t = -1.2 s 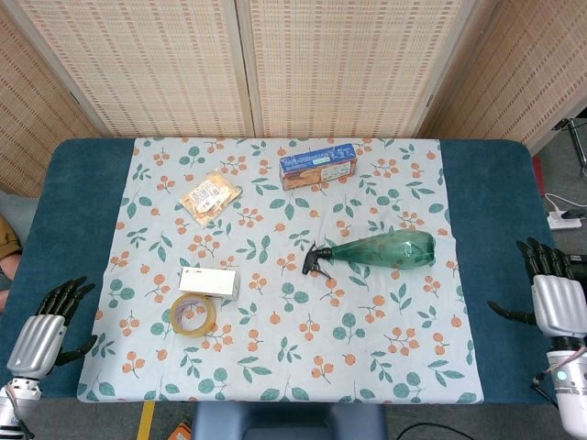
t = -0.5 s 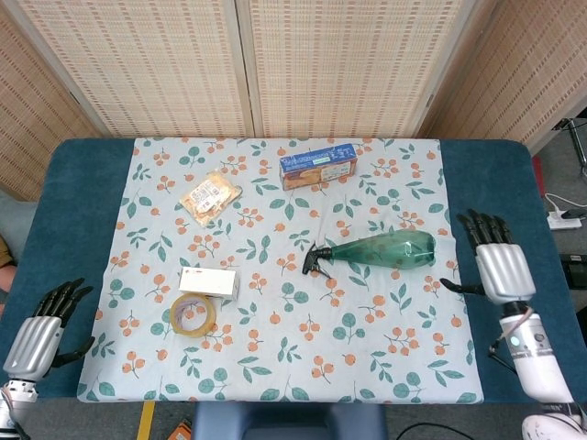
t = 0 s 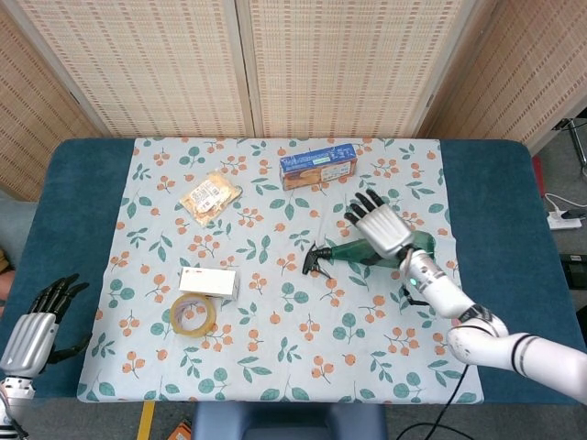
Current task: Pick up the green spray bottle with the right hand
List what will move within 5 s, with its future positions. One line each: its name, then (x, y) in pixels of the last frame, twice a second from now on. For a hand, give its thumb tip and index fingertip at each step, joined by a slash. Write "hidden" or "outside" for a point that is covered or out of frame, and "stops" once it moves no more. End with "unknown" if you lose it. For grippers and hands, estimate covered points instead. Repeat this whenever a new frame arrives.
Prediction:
green spray bottle: (379, 251) (379, 251) (380, 252) (377, 252) (370, 247) (330, 219) (331, 216) (337, 220) (339, 223) stops
left robot hand: (91, 334)/(89, 284) (90, 334)/(88, 283) (93, 334)/(91, 284) (96, 336)/(95, 286) (96, 336)/(95, 287) (99, 338)/(99, 289) (101, 338)/(101, 290) stops
right robot hand: (360, 261)/(346, 214) (347, 266)/(335, 222) (349, 267)/(344, 225) (346, 263)/(346, 223) (337, 255)/(341, 214) (318, 224)/(332, 198) (324, 217)/(341, 198) (330, 212)/(349, 201) (331, 212)/(349, 203) (330, 213)/(347, 203) (329, 213)/(344, 202)

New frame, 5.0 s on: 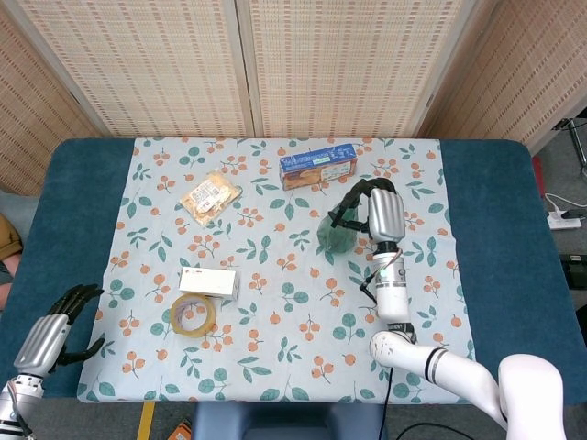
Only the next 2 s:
right robot hand: (329, 213)/(344, 202) (325, 219)/(342, 193) (326, 226)/(345, 181) (333, 234)/(355, 176) (344, 239)/(365, 179)

